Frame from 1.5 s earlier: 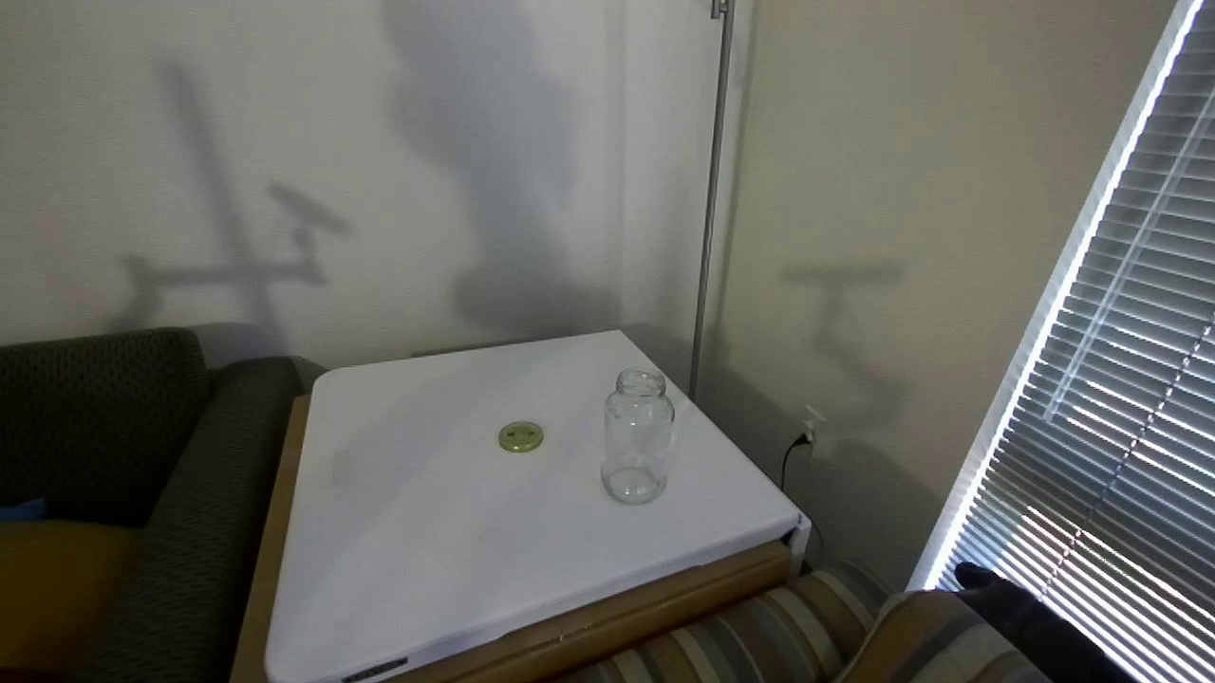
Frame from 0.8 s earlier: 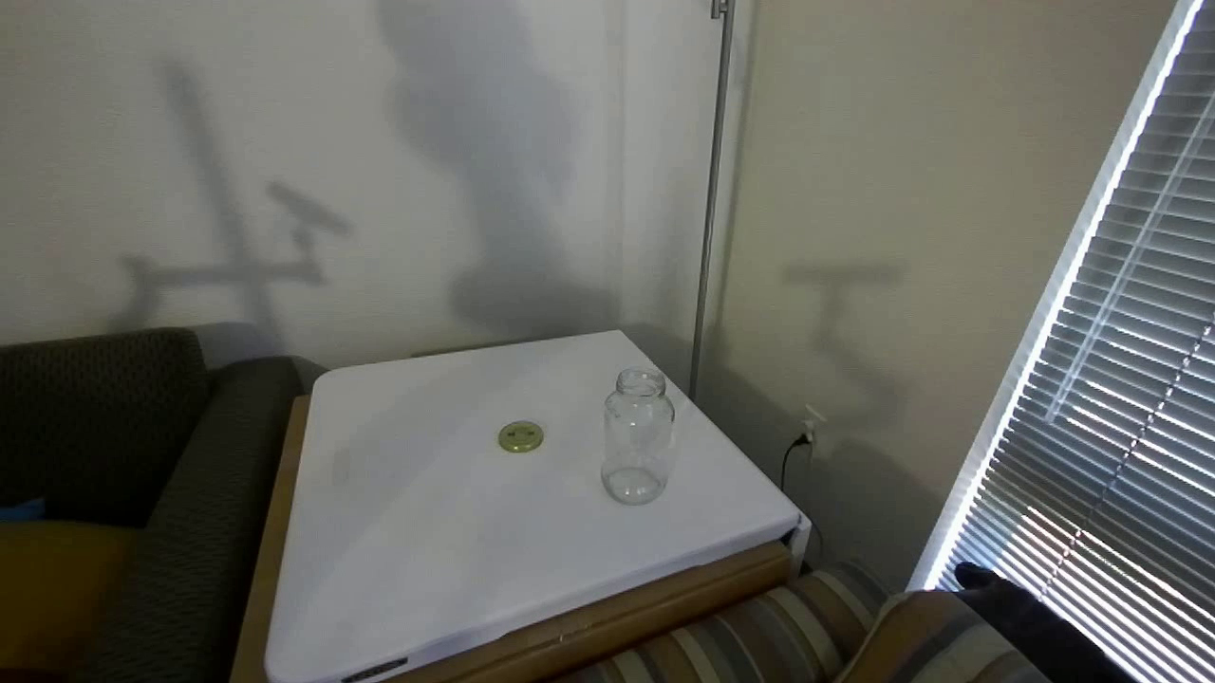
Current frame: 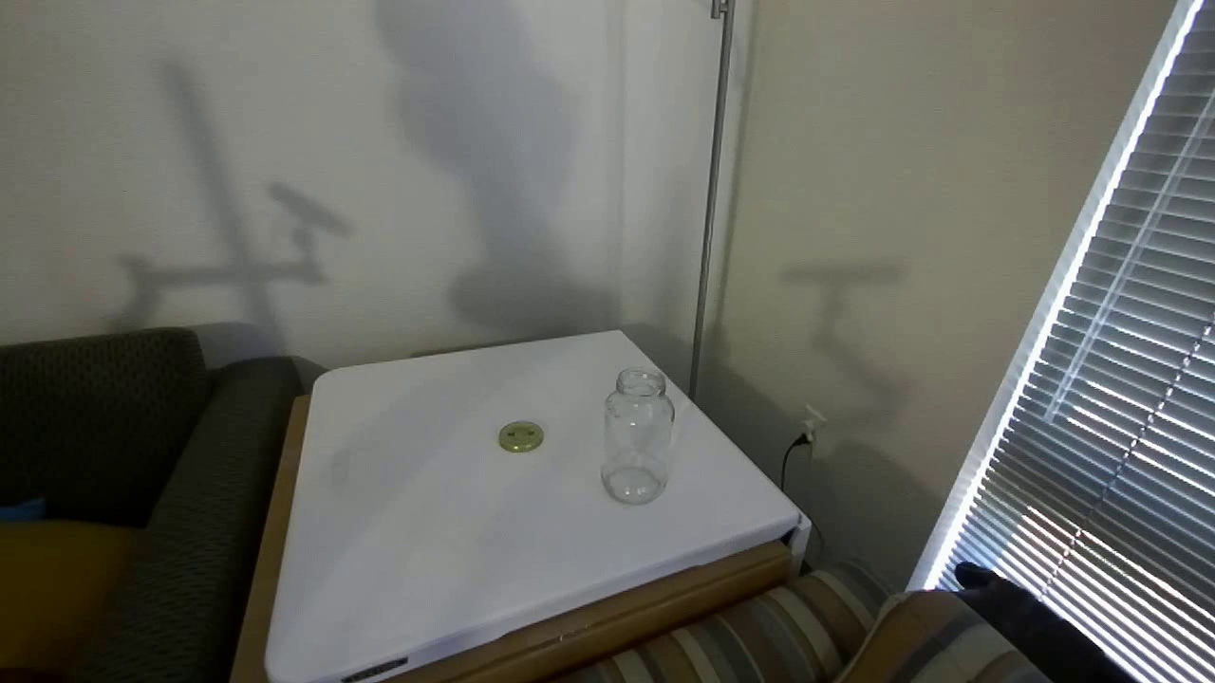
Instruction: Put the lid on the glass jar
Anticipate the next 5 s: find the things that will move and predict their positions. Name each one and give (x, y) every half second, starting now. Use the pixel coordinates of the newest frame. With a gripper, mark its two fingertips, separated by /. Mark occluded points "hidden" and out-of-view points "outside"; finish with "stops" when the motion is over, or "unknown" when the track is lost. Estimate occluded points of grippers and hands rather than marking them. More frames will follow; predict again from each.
gripper: outside outside outside outside outside outside outside outside/(52, 24) (227, 160)/(192, 165) (256, 164)/(221, 166) (344, 251)/(310, 232)

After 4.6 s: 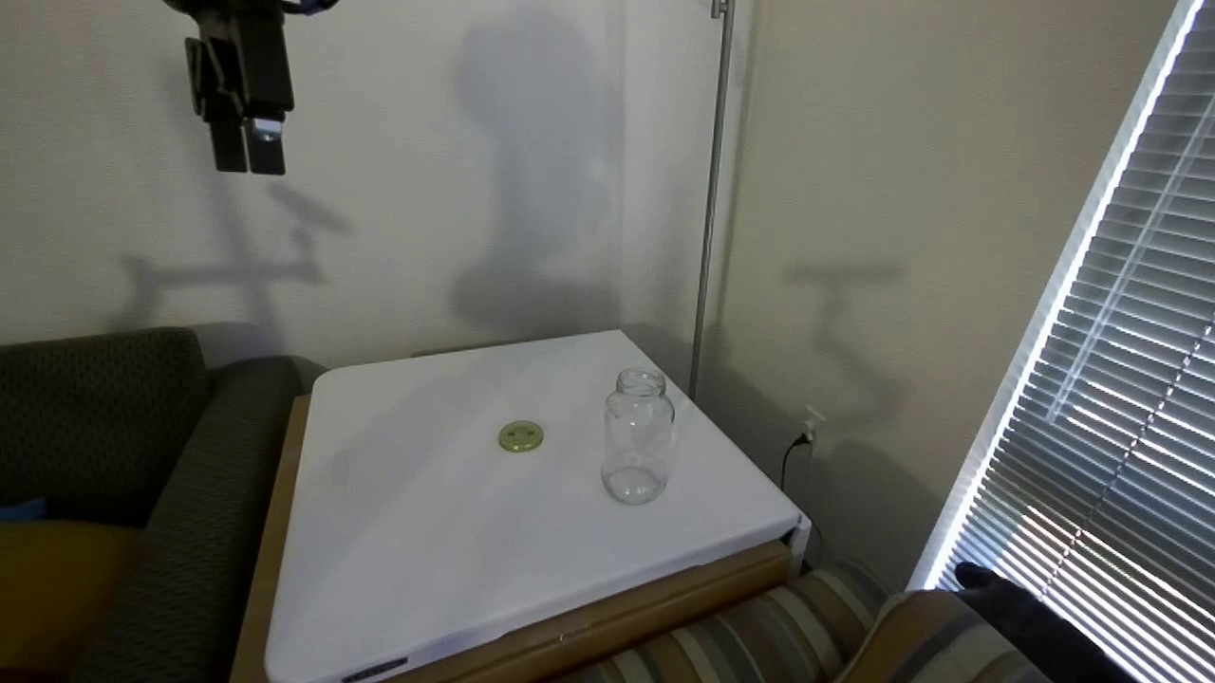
gripper: (277, 174)/(241, 172) (355, 268)/(320, 247) (361, 279)/(321, 259) (426, 299)/(381, 277) (492, 338)/(443, 321) (502, 336)/(454, 319) (503, 333)/(453, 318) (526, 334)/(473, 323) (539, 336)/(488, 325) stops

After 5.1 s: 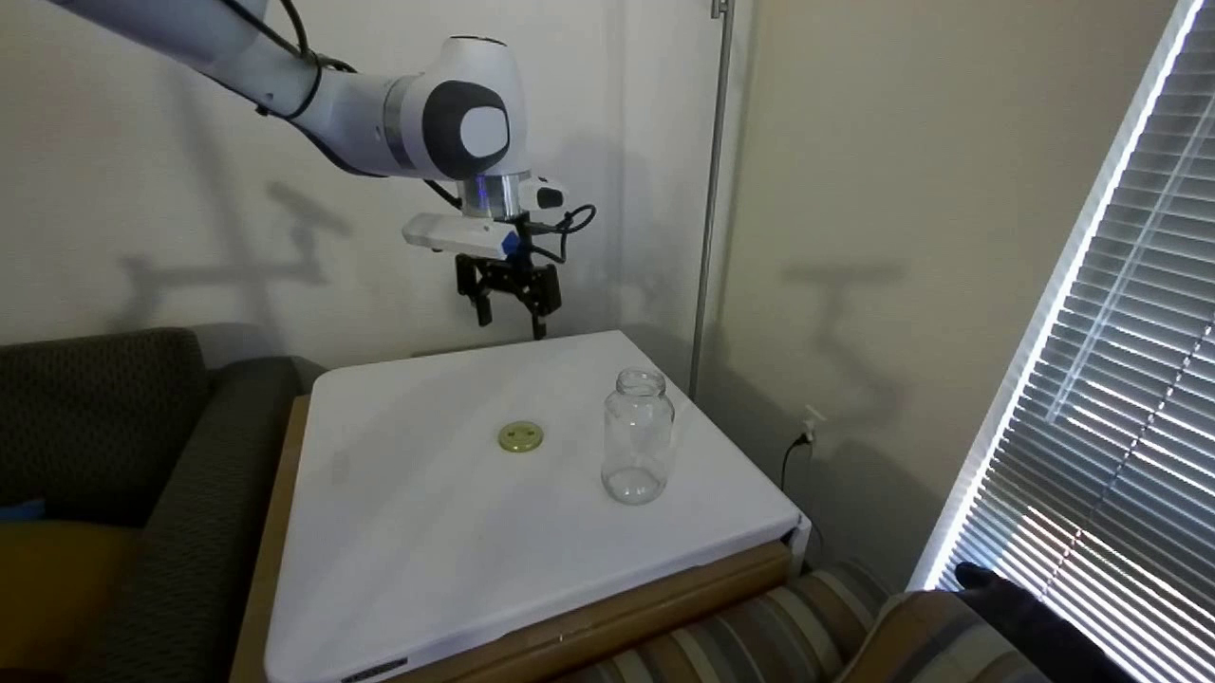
gripper: (539, 336)/(489, 324) (539, 335)/(489, 324) (539, 335)/(489, 324) (539, 335)/(488, 324) (532, 337)/(482, 326) (531, 369)/(482, 356) (537, 387)/(489, 374) (544, 407)/(497, 393) (540, 412)/(493, 398) (540, 435)/(494, 420) (543, 440)/(498, 425)

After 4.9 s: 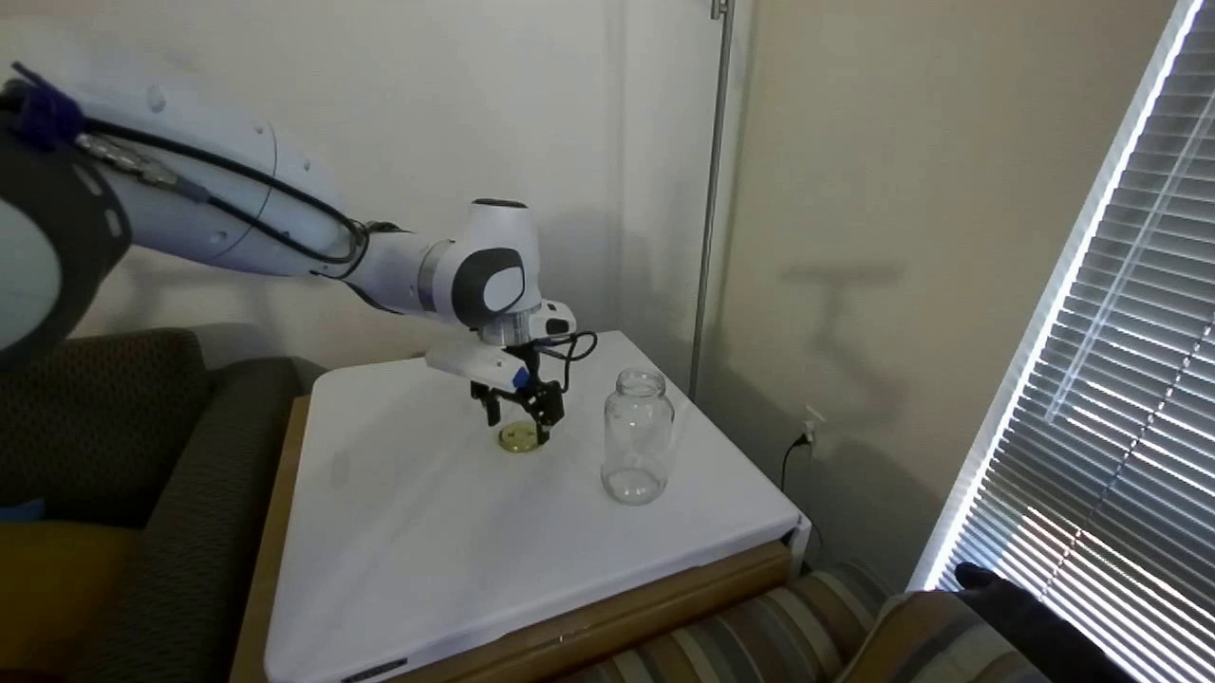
gold metal jar lid: (520, 436) (520, 436) (519, 435) (516, 432) (511, 416) (505, 386) (505, 343) (522, 315) (552, 301) (592, 300) (594, 304)
gripper: (542, 439)/(496, 423) (544, 445)/(499, 429) (539, 440)/(504, 428) (537, 439)/(504, 427) (531, 426)/(497, 415) (525, 393)/(490, 384) (526, 351)/(490, 343) (544, 320)/(508, 313) (572, 303)/(537, 296) (619, 306)/(584, 297) (616, 308)/(581, 298)

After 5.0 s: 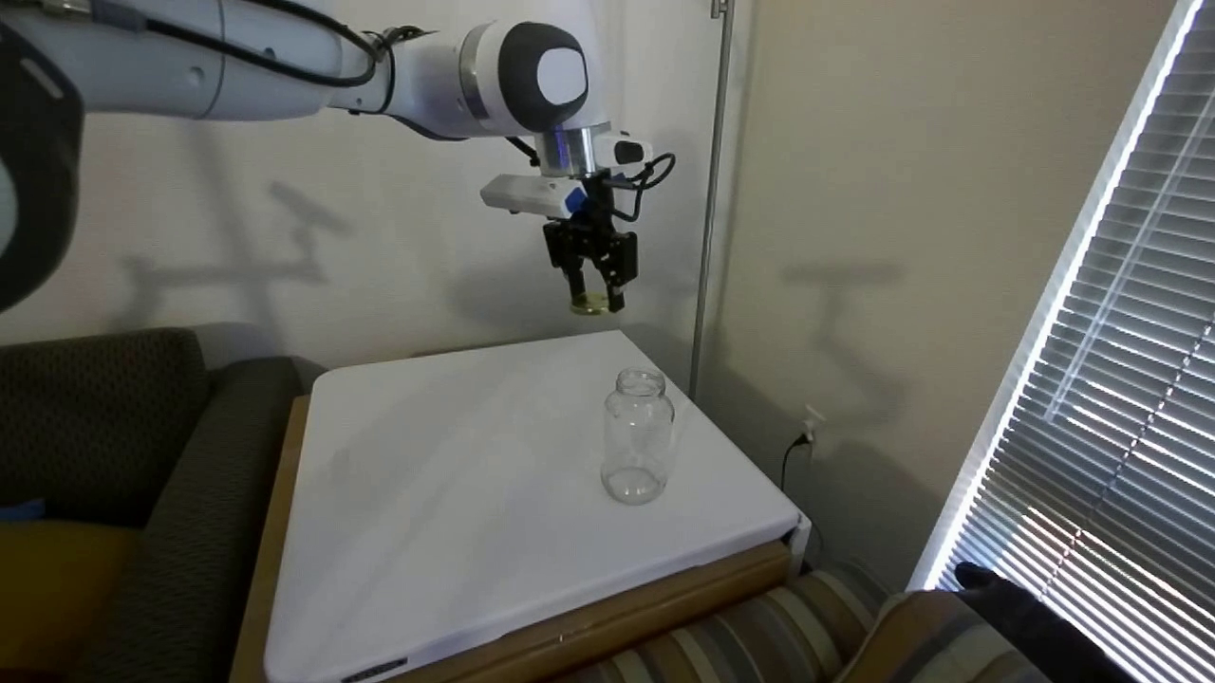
gold metal jar lid: (594, 304) (604, 312) (640, 323) (659, 332) (660, 344) (658, 356) (654, 360) (650, 360) (646, 363) (642, 369) (640, 372)
gripper: (616, 308)/(581, 298) (622, 316)/(593, 305) (657, 329)/(631, 313) (678, 341)/(655, 323) (677, 356)/(656, 337) (676, 366)/(656, 346) (673, 372)/(653, 351) (668, 371)/(652, 349) (663, 375)/(651, 353) (656, 383)/(646, 361) (653, 386)/(643, 363)

